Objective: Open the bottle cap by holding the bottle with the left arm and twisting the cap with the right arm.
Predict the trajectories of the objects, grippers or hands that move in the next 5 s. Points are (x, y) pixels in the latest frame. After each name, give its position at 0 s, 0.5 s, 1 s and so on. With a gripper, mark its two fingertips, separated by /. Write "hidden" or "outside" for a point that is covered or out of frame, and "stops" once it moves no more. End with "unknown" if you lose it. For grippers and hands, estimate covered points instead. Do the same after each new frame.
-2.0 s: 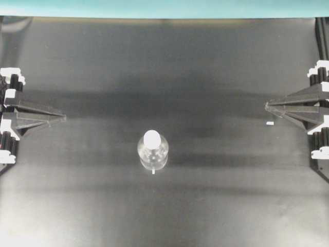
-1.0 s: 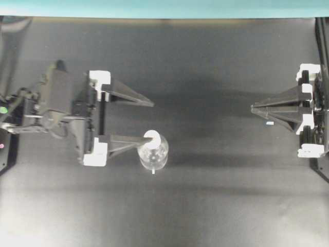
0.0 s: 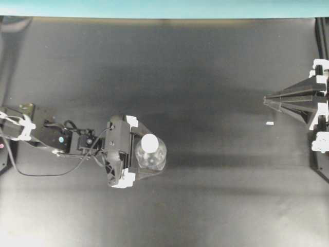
robot's right gripper: (273, 112)/(272, 106) (269, 113)/(268, 108) (233, 130)/(234, 125) (182, 137)/(183, 131) (153, 169)/(163, 126) (136, 169)/(162, 138) (134, 169)/(160, 142) (140, 163)/(154, 148) (142, 168)/(148, 148) (149, 168)/(144, 148) (156, 166)/(144, 149)

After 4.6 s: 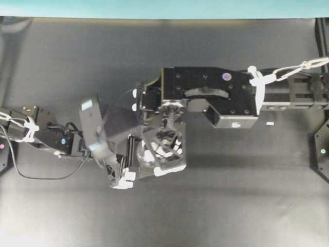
robot's right gripper: (152, 168)/(144, 148) (156, 166)/(144, 149) (161, 166)/(149, 148) (169, 166)/(153, 132) (154, 165)/(169, 128) (133, 167)/(161, 139) (136, 169)/(163, 142) (143, 163)/(157, 148) (147, 166)/(151, 146) (151, 164)/(144, 145) (154, 162)/(142, 145)

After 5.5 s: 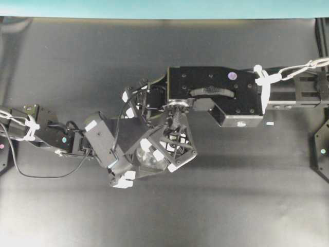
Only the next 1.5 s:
robot's right gripper: (150, 162)/(138, 145) (152, 169)/(136, 134) (164, 166)/(154, 125) (199, 162)/(194, 120)

